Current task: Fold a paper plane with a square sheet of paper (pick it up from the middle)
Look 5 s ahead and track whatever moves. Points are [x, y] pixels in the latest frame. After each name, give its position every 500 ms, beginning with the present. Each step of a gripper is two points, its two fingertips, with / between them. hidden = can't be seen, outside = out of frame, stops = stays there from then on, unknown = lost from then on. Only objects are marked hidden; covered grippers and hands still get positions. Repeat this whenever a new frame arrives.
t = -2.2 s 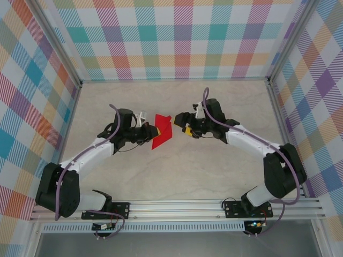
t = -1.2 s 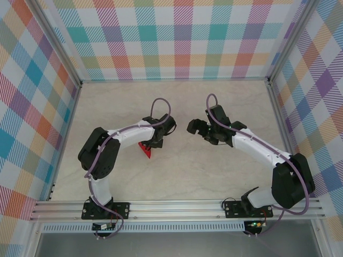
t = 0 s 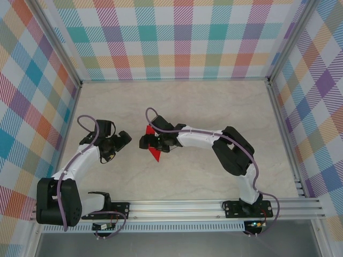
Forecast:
red paper sheet: [154, 142] [157, 145] [161, 146] stops
robot's left gripper: [114, 152]/[127, 140] [114, 153]/[128, 140] [120, 152]/[133, 140] [126, 151]/[138, 139] [136, 152]/[147, 142] [149, 155]/[157, 147] [154, 155]/[159, 149] [155, 153]/[160, 148] [154, 153]/[158, 149] [155, 153]/[159, 150] [158, 149]/[158, 149]
robot's right gripper: [142, 146]/[157, 149] [148, 153]/[162, 152] [156, 153]/[169, 150] [156, 146]/[167, 147] [163, 149]/[171, 150] [164, 148]/[171, 150] [164, 147]/[170, 150] [164, 147]/[170, 150] [165, 147]/[171, 149] [165, 147]/[171, 149] [167, 143]/[176, 145]

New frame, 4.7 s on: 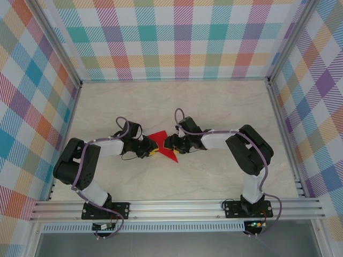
robot's left gripper: [157, 151]/[159, 149] [158, 149]/[158, 149] [158, 146]/[158, 146] [158, 146]/[158, 146] [158, 146]/[158, 146] [146, 139]/[149, 136] [144, 143]/[147, 140] [147, 143]/[150, 140] [154, 144]/[157, 141] [157, 144]/[159, 142] [161, 143]/[162, 141]
robot's right gripper: [165, 146]/[172, 149] [169, 142]/[178, 141] [162, 155]/[169, 147] [162, 152]/[165, 147] [160, 149]/[162, 146] [161, 148]/[161, 147] [165, 147]/[166, 146] stops

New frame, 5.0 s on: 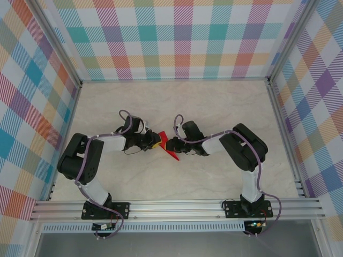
robot's right gripper: [165, 148]/[166, 148] [164, 148]/[166, 148] [164, 147]/[166, 148] [166, 148]/[168, 148] [167, 149]/[170, 150] [170, 151]/[172, 152] [170, 153]/[172, 154] [170, 153]/[172, 154] [170, 153]/[172, 154] [171, 154]/[174, 155] [172, 155]/[174, 156]

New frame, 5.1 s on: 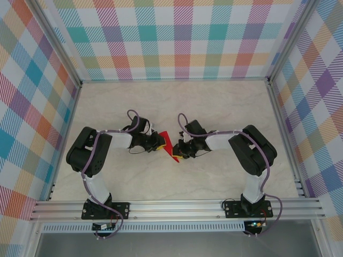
robot's right gripper: [172, 155]/[174, 156] [174, 157]/[176, 157] [175, 159]/[176, 159] [175, 159]/[177, 159] [177, 161]/[179, 161] [177, 162]/[180, 162] [178, 163]/[180, 163] [173, 153]/[176, 154] [170, 156]/[173, 156] [171, 157]/[173, 158] [171, 159]/[173, 159]

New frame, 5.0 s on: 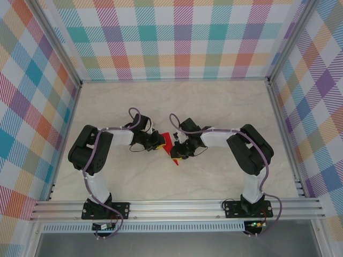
robot's left gripper: [165, 145]/[166, 144] [165, 145]/[166, 144] [165, 145]/[166, 145] [165, 145]/[166, 145] [165, 145]/[166, 145] [165, 144]/[167, 143] [163, 143]/[166, 142] [164, 144]/[165, 143] [164, 143]/[165, 143] [162, 138]/[164, 137] [161, 136]/[162, 136]
robot's right gripper: [171, 159]/[173, 159] [172, 162]/[174, 162] [174, 164]/[175, 164] [177, 165]/[178, 165] [171, 156]/[173, 156] [171, 158]/[173, 158] stops

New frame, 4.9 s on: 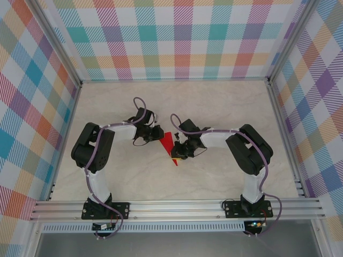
robot's left gripper: [161, 136]/[162, 136] [156, 133]/[158, 133] [161, 136]/[163, 136] [169, 147]/[170, 147] [167, 146]/[169, 146] [163, 140]/[164, 140] [156, 133]/[157, 132] [153, 130]/[154, 129] [163, 142]/[164, 142] stops
robot's right gripper: [172, 159]/[174, 159] [172, 159]/[174, 159] [172, 159]/[173, 159] [172, 159]/[173, 159] [173, 159]/[174, 159] [173, 160]/[174, 160] [173, 160]/[174, 160] [173, 160]/[174, 160] [173, 159]/[174, 159] [175, 158]/[176, 158] [166, 149]/[167, 149]

